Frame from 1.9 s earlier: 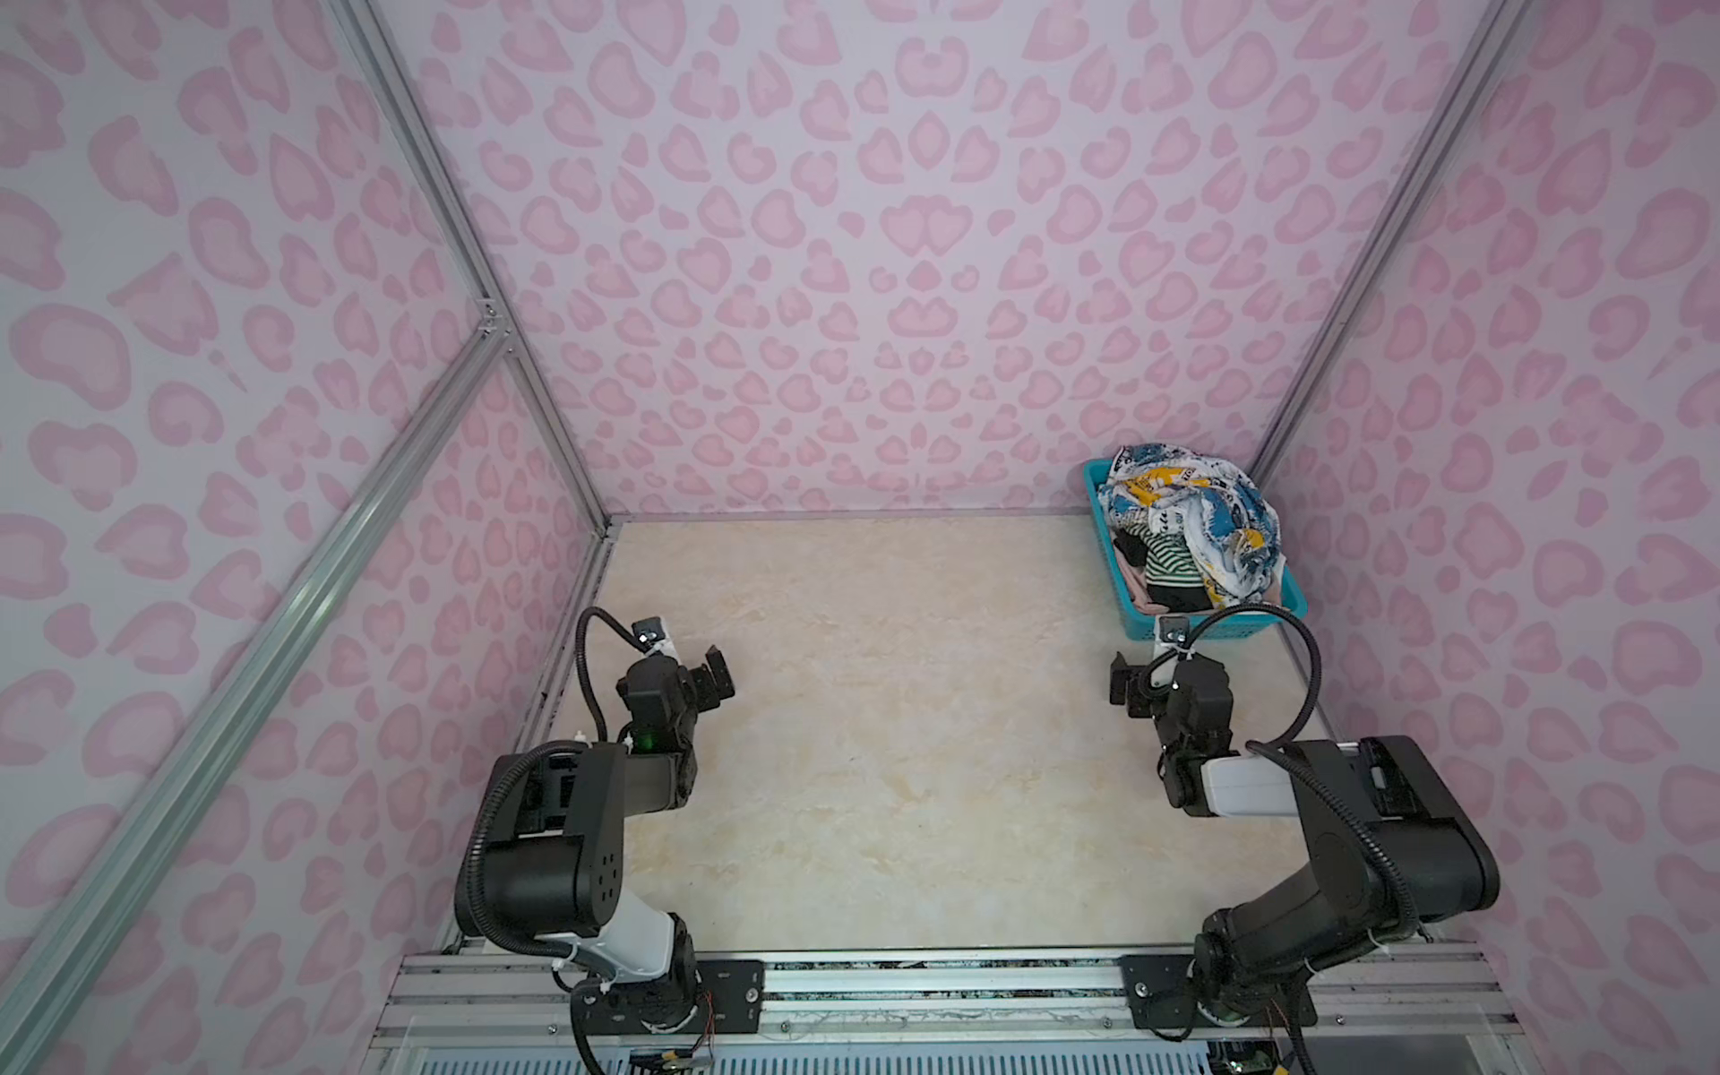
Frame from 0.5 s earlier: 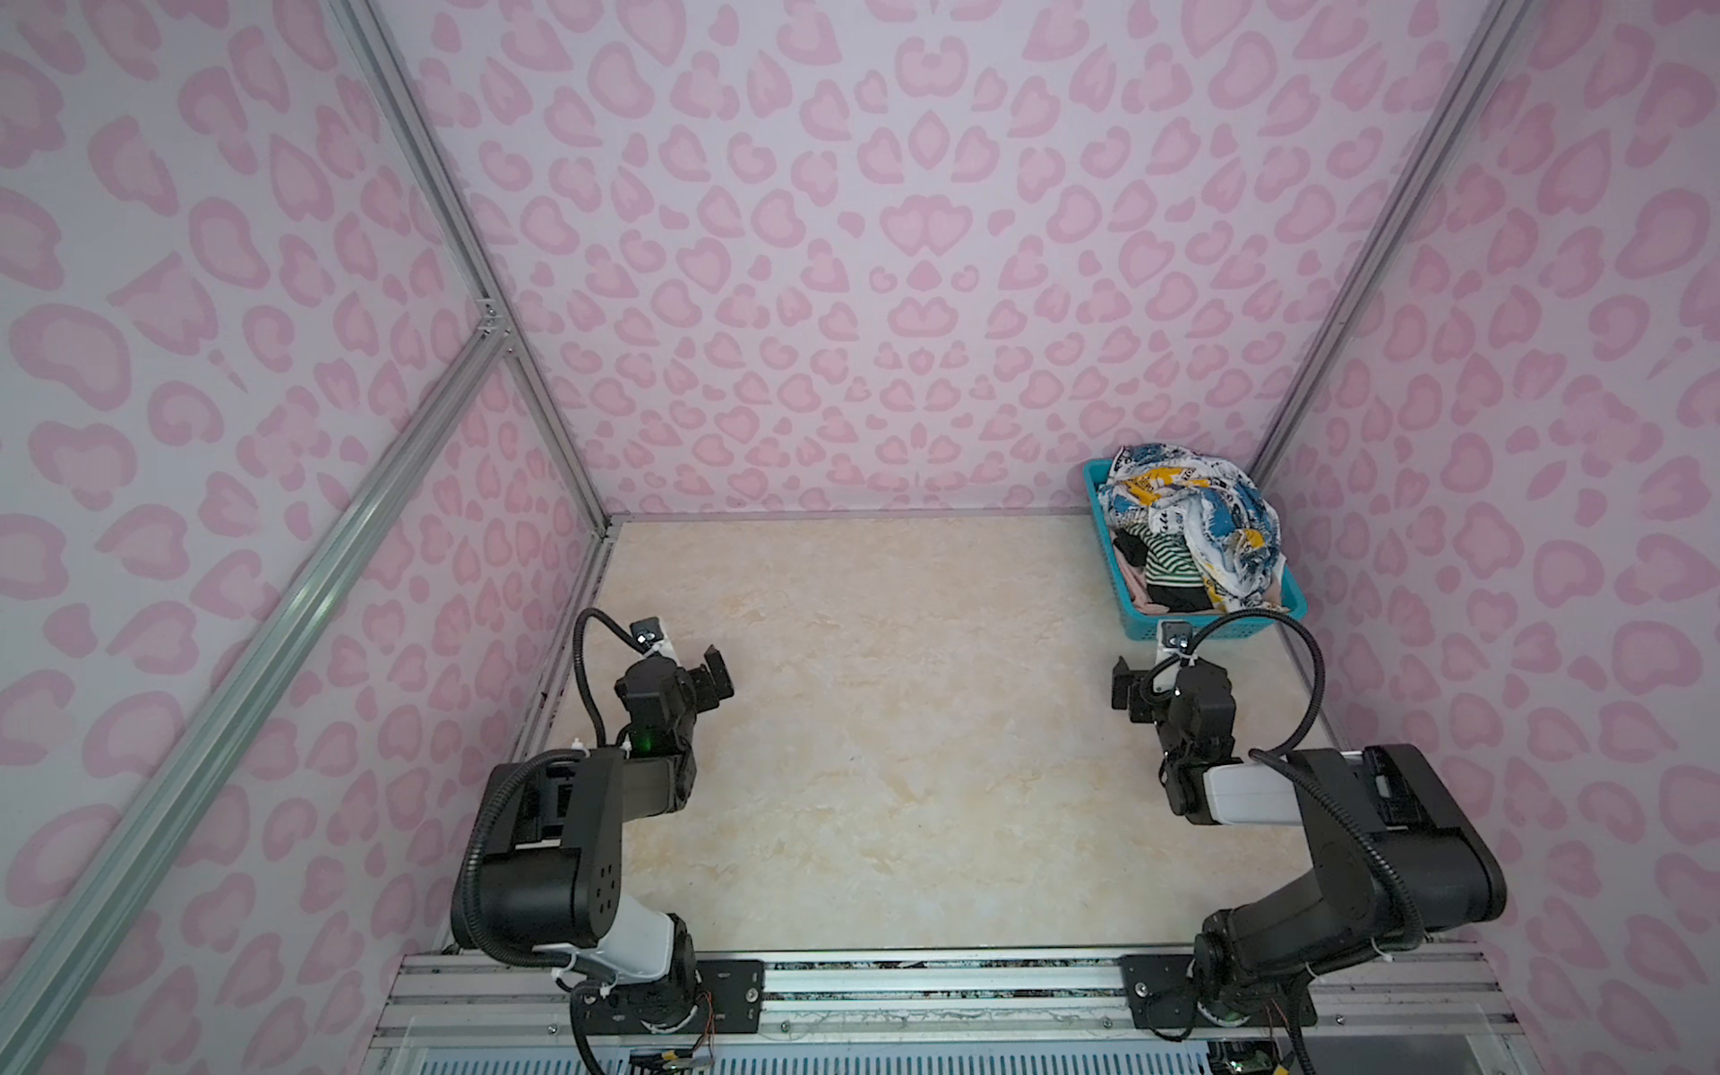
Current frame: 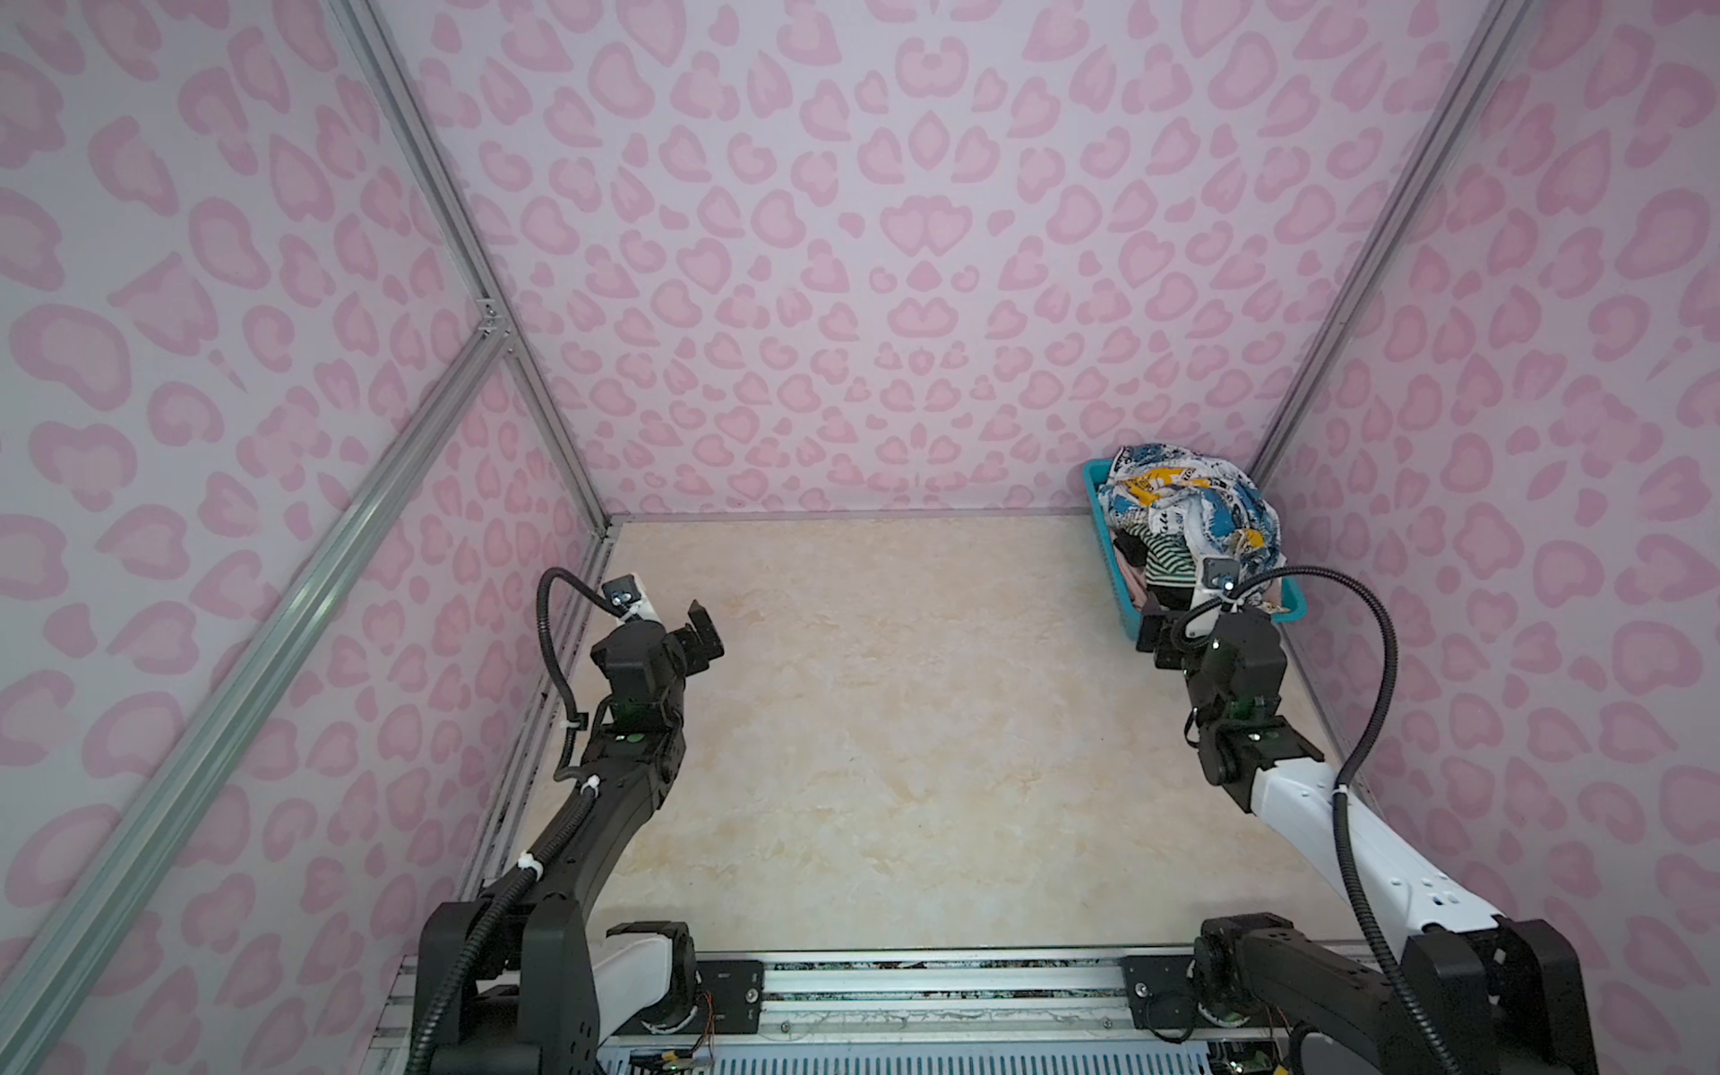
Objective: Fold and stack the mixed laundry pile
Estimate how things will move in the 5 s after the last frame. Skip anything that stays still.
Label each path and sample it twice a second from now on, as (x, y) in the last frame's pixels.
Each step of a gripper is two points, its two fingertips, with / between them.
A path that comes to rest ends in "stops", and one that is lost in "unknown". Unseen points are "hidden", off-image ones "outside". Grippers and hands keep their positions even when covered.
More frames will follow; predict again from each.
white, blue and yellow printed shorts: (1199, 511) (1199, 511) (1199, 511) (1199, 511) (1152, 537) (1136, 573) (1132, 583) (1131, 583) (1131, 583) (1131, 562) (1115, 589)
robot's left gripper: (630, 627)/(697, 604) (675, 624)/(746, 608) (693, 644)/(764, 629) (701, 652)/(770, 638) (713, 631)/(778, 612) (712, 632)/(777, 613) (743, 649)/(800, 631) (736, 656)/(795, 639) (743, 658)/(799, 642) (729, 644)/(788, 627) (698, 632)/(759, 610)
robot's right gripper: (1154, 594)/(1229, 598) (1190, 550)/(1249, 555) (1198, 507)/(1239, 514) (1201, 517)/(1204, 518) (1106, 442)/(1107, 442) (933, 668)/(951, 658) (1058, 649)/(1107, 647) (1077, 667)/(1127, 669) (1093, 668)/(1129, 673) (1061, 596)/(1062, 595) (922, 617)/(923, 617)

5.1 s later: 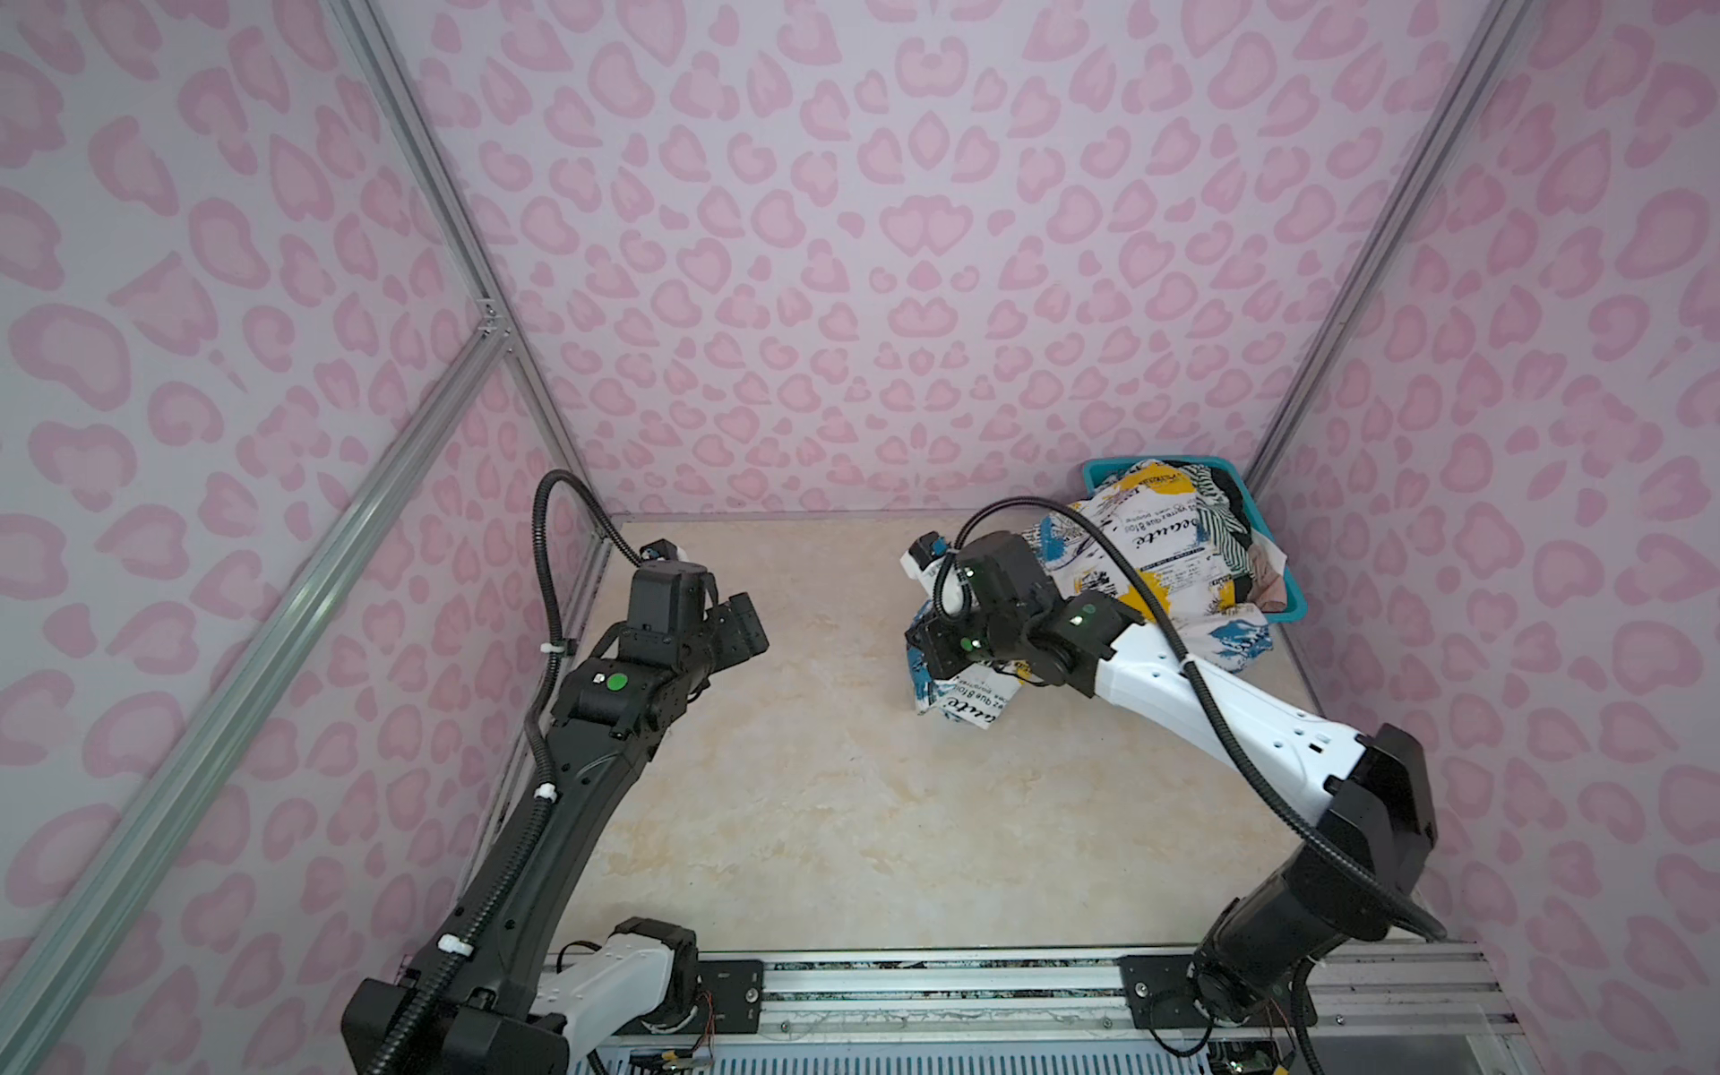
white, blue and yellow printed shorts: (1113, 594) (1006, 694) (978, 720) (966, 718) (884, 700) (856, 696) (851, 691) (849, 688) (849, 687) (849, 682) (843, 670)
robot's left gripper: (690, 635)/(752, 612) (653, 655)/(714, 624) (770, 689)/(822, 671) (826, 690)/(842, 684) (806, 581)/(807, 581) (738, 567)/(788, 548) (842, 748)/(894, 753) (887, 832)/(928, 849) (890, 836)/(920, 846) (890, 833)/(903, 837) (889, 824)/(890, 825)
robot's right gripper: (903, 639)/(905, 638) (807, 695)/(833, 677) (1047, 679)/(1088, 682) (1055, 750)/(1088, 756) (910, 813)/(938, 809) (982, 685)/(1022, 682) (998, 640)/(1034, 645) (1003, 641)/(1037, 645) (1013, 640)/(1048, 642) (1014, 635)/(1049, 637) (1000, 615)/(1035, 616)

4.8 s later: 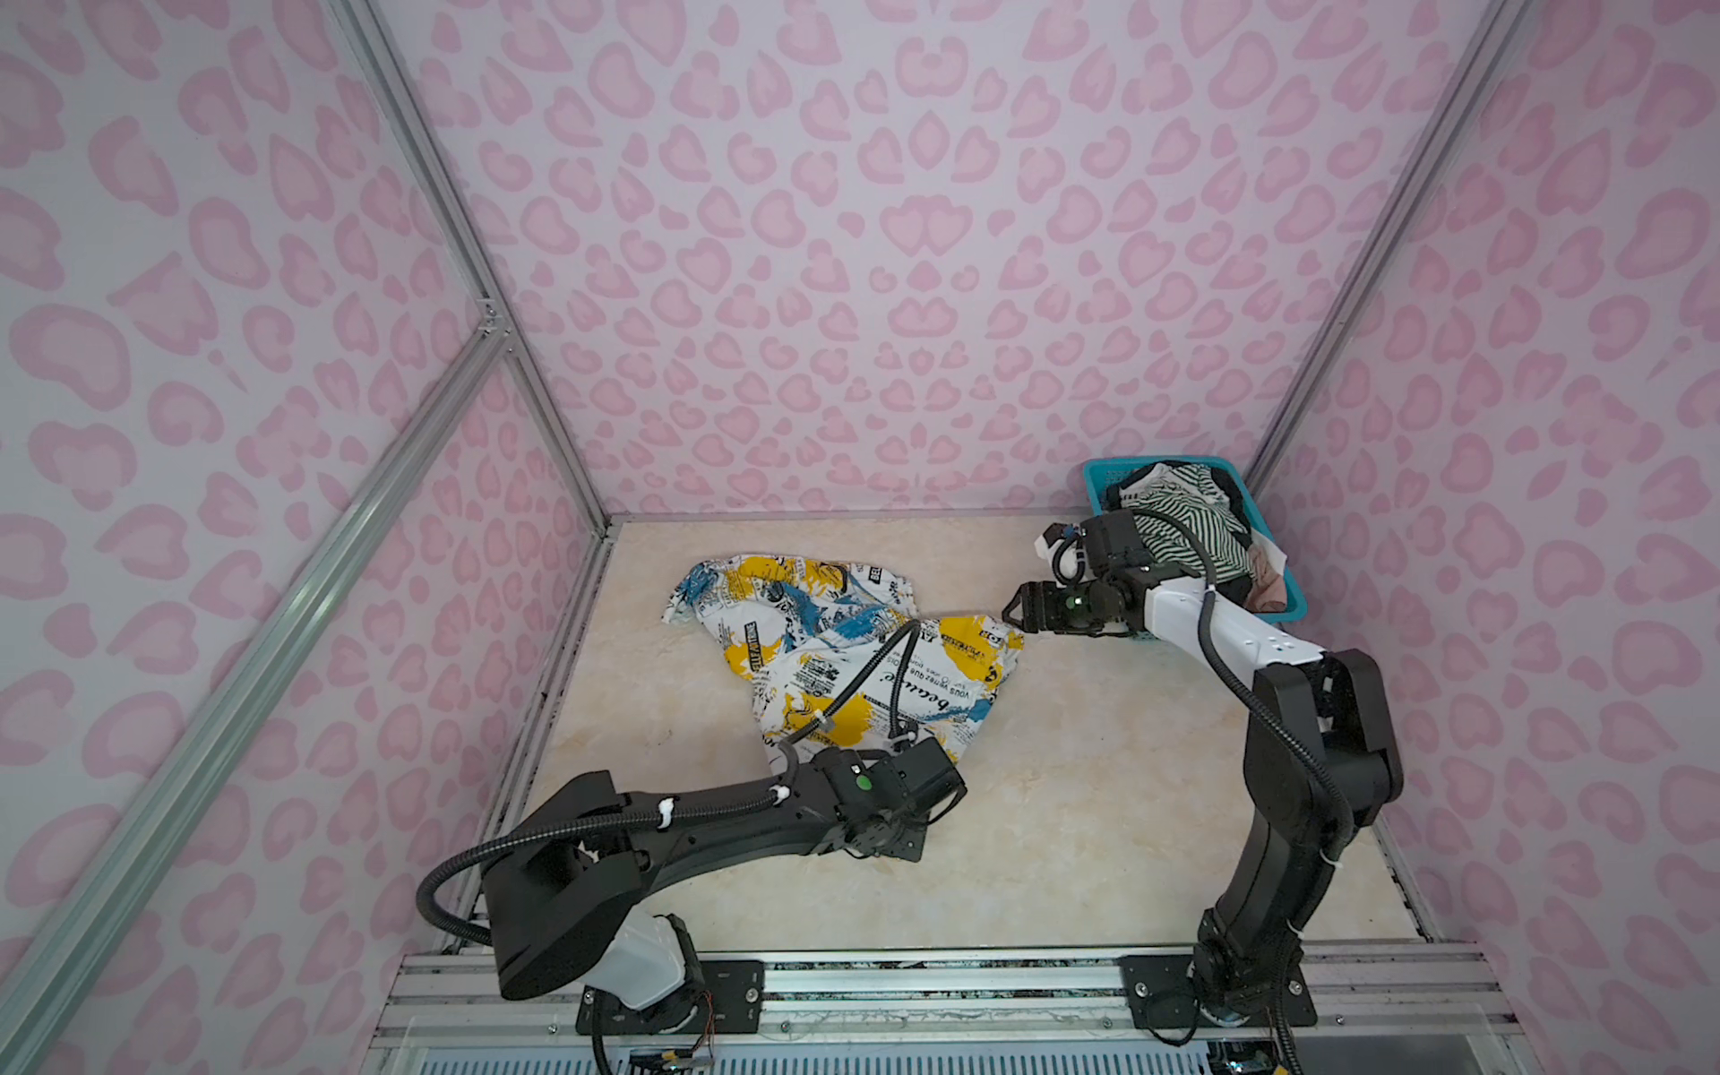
white, blue and yellow printed shorts: (849, 675) (832, 662) (844, 640) (888, 643) (905, 677) (892, 688) (890, 691) (898, 691) (895, 691) (890, 685) (884, 680)
robot's left gripper: (894, 826)/(895, 826) (843, 757)/(843, 757) (784, 696)/(784, 696) (763, 575)/(764, 575) (746, 684)/(747, 684) (744, 700)/(745, 700) (740, 705)/(741, 705) (755, 715)/(756, 715) stops
robot's right gripper: (1004, 615)/(1040, 616) (970, 655)/(988, 659) (970, 633)/(971, 633) (1030, 561)/(1032, 560) (1023, 772)/(1057, 770) (957, 817)/(992, 821) (962, 811)/(970, 813) (984, 803)/(1014, 804) (949, 818)/(980, 828) (953, 787)/(973, 800) (985, 777)/(987, 778)

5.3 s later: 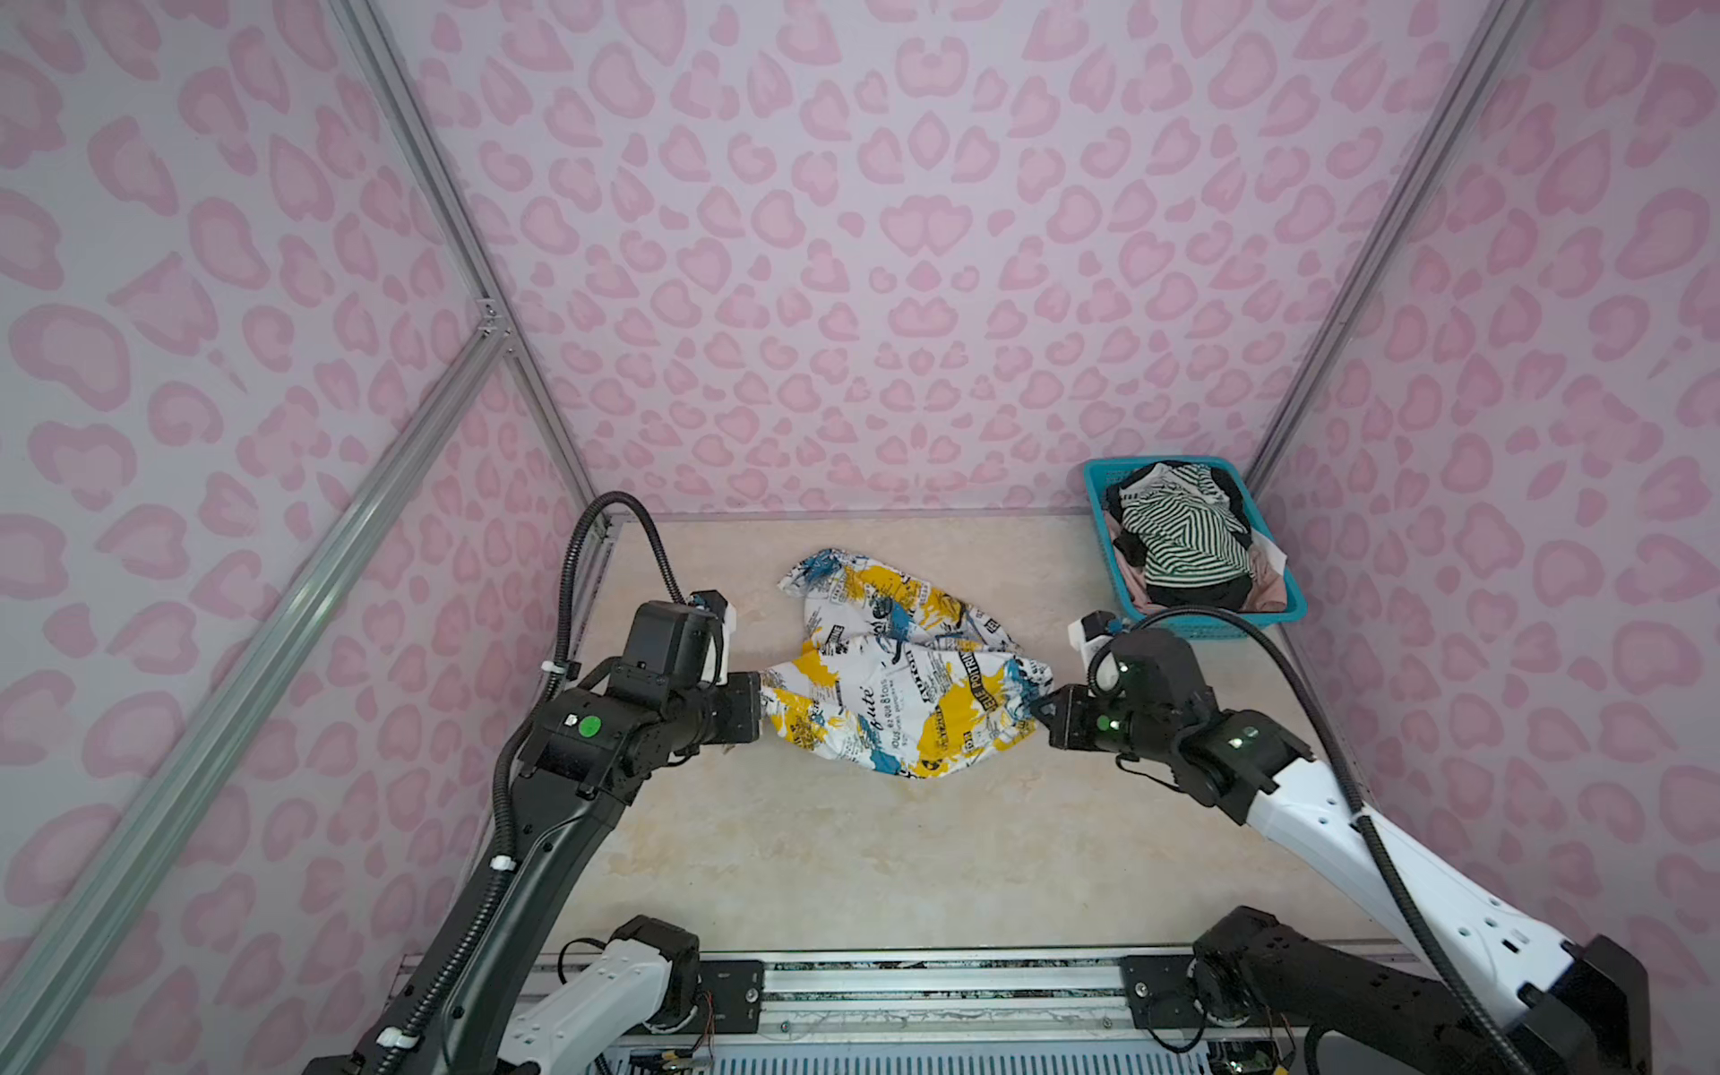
white, blue and yellow printed shorts: (900, 672) (950, 689) (915, 571) (897, 561) (916, 665) (920, 715) (918, 746) (919, 747) (918, 746) (911, 752) (905, 759)
robot's left gripper: (751, 698)/(752, 698) (790, 741)/(791, 741) (734, 404)/(735, 404) (730, 577)/(731, 578) (757, 705)/(758, 705) (741, 720)/(777, 720) (749, 750)/(777, 740) (768, 741)/(788, 730) (754, 739)/(767, 732) (725, 683)/(759, 665) (740, 664)/(772, 648)
robot's right gripper: (1035, 706)/(1036, 706) (1083, 692)/(1084, 692) (1037, 386)/(1038, 386) (1050, 587)/(1051, 587) (1054, 774)/(1055, 774) (1059, 798)/(1065, 798) (1098, 795)/(1128, 796) (1057, 701)/(1092, 703) (1039, 662)/(1070, 668) (1030, 673)/(1041, 673) (1031, 693)/(1041, 692)

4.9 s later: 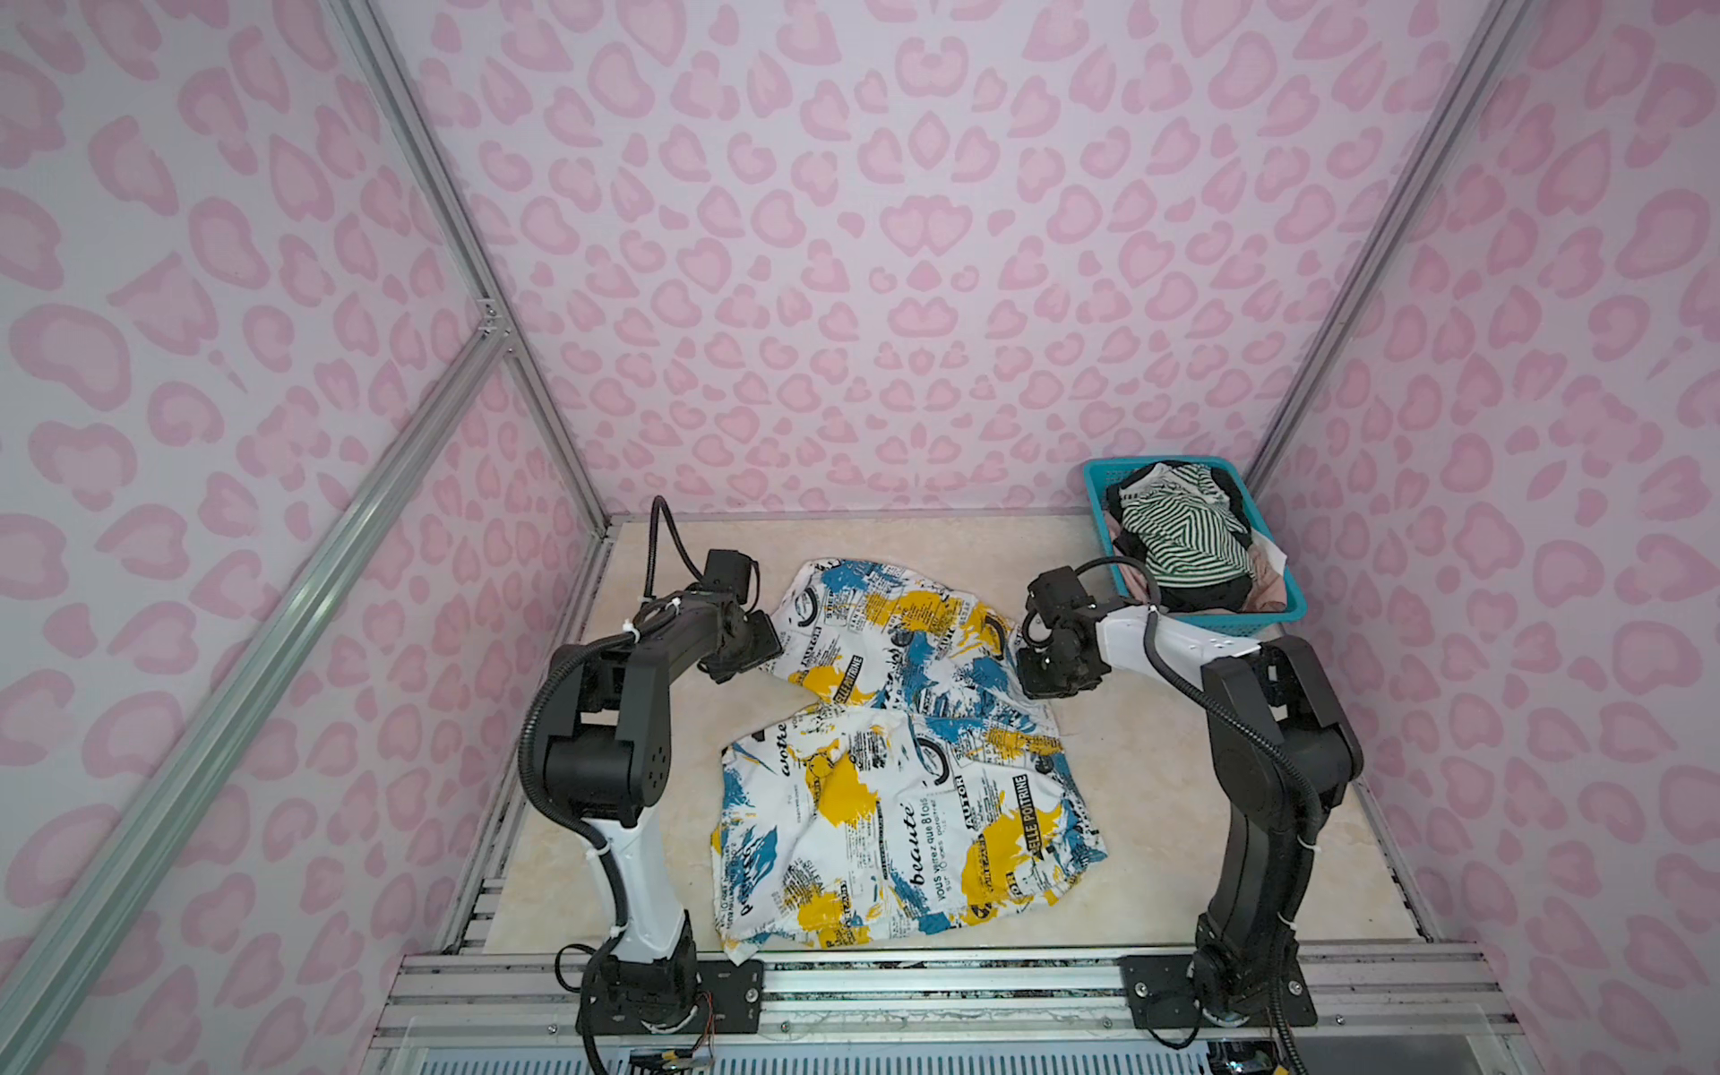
white, blue and yellow printed shorts: (903, 763) (911, 744) (924, 734) (924, 739) (923, 741) (922, 748) (921, 754) (919, 755) (919, 753) stops
robot's left gripper: (738, 666)/(772, 649) (752, 649)/(753, 649) (749, 648)/(768, 636) (773, 643)/(798, 630) (783, 658)/(784, 658) (807, 715)/(819, 710) (756, 630)/(782, 616) (778, 612)/(803, 597) (803, 595)/(804, 595) (767, 536)/(767, 536) (737, 566)/(769, 553)
robot's right gripper: (1029, 691)/(1039, 691) (1045, 636)/(1047, 636) (1056, 638)/(1058, 638) (1051, 666)/(1071, 664) (1043, 645)/(1081, 642) (1033, 657)/(1061, 655) (1034, 664)/(1055, 659) (1033, 661)/(1052, 656) (1037, 642)/(1039, 642) (1040, 610)/(1042, 609) (1021, 620)/(1045, 616)

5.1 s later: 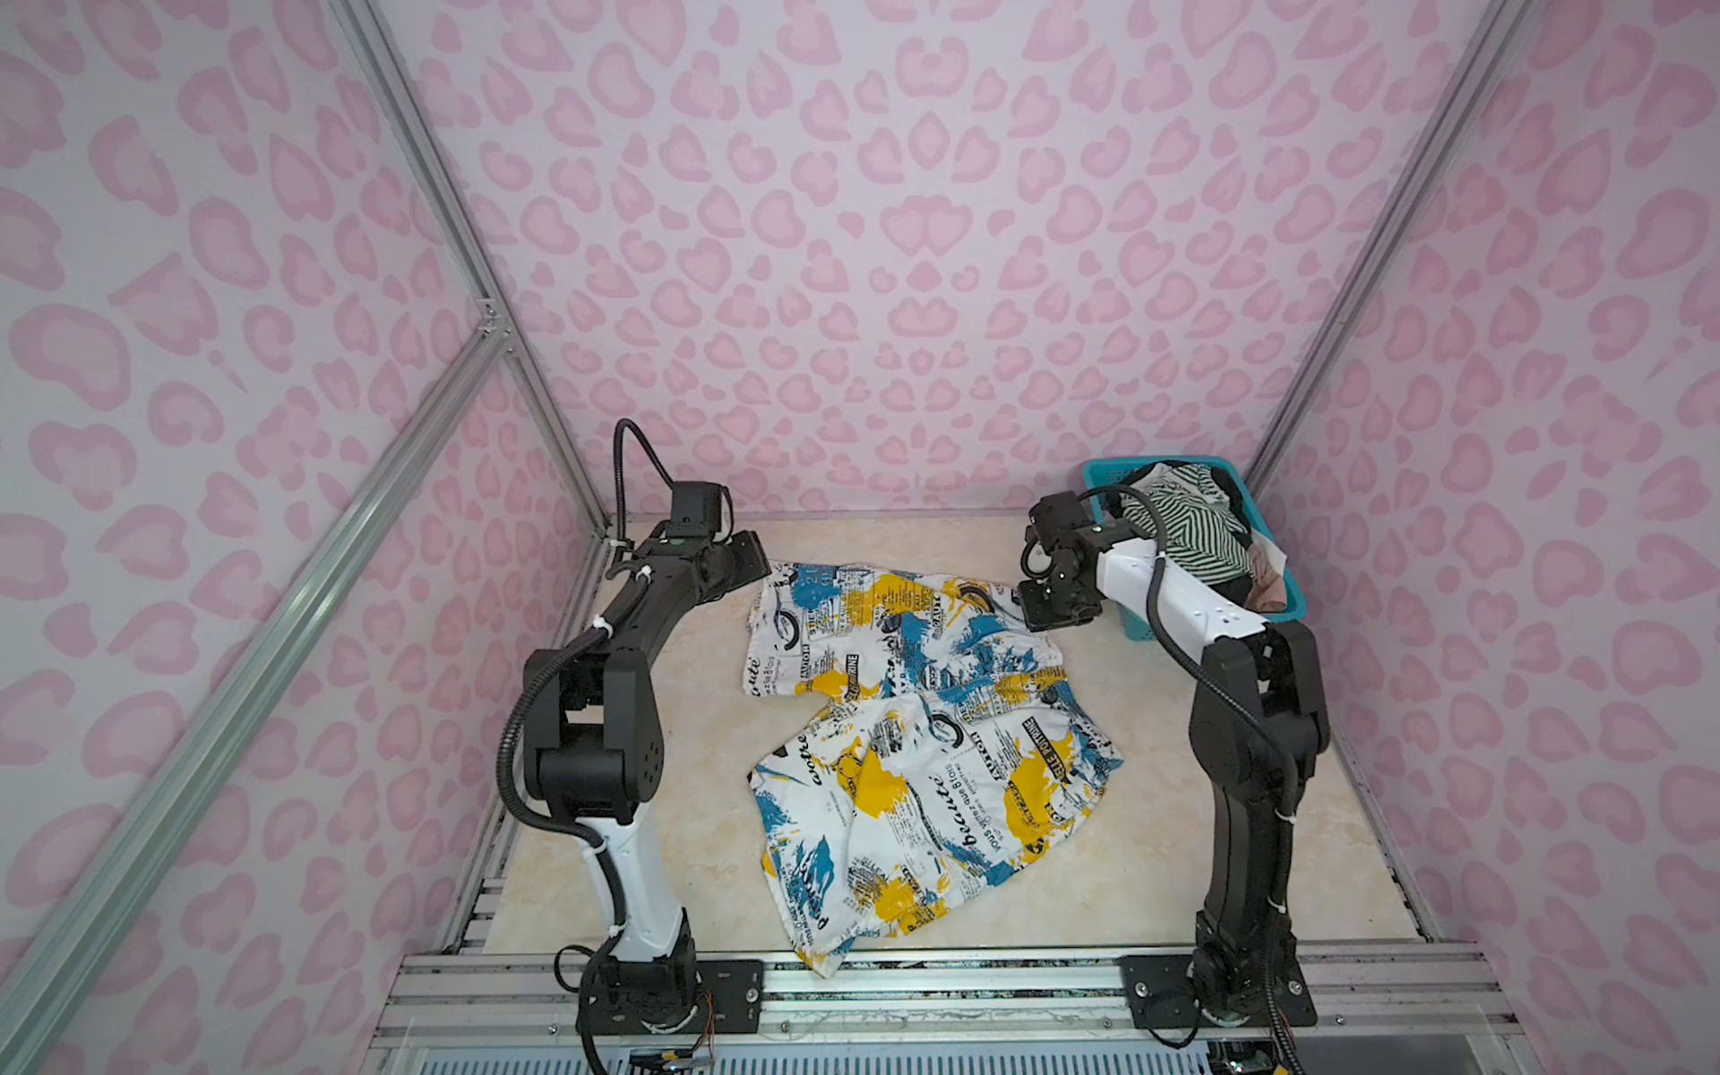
white, blue and yellow printed shorts: (911, 744) (911, 744) (890, 736) (884, 717) (884, 715) (884, 715) (884, 715) (889, 714) (911, 708) (924, 701) (908, 734)
robot's left gripper: (735, 572)/(767, 558) (823, 698)/(853, 688) (814, 656)/(834, 646) (760, 638)/(802, 622) (730, 794)/(776, 771) (706, 877)/(749, 843) (730, 909)/(768, 875) (751, 881)/(758, 875) (749, 852)/(750, 852) (746, 821)/(747, 821) (704, 839)/(705, 838)
robot's right gripper: (1028, 623)/(1054, 618) (1041, 757)/(1067, 753) (1009, 792)/(1032, 793) (1028, 753)/(1064, 756) (1038, 771)/(1074, 781) (1047, 778)/(1085, 787) (1037, 771)/(1073, 781) (1054, 781)/(1056, 781) (1089, 776)/(1089, 777) (1103, 774)/(1104, 774) (1083, 826)/(1084, 826)

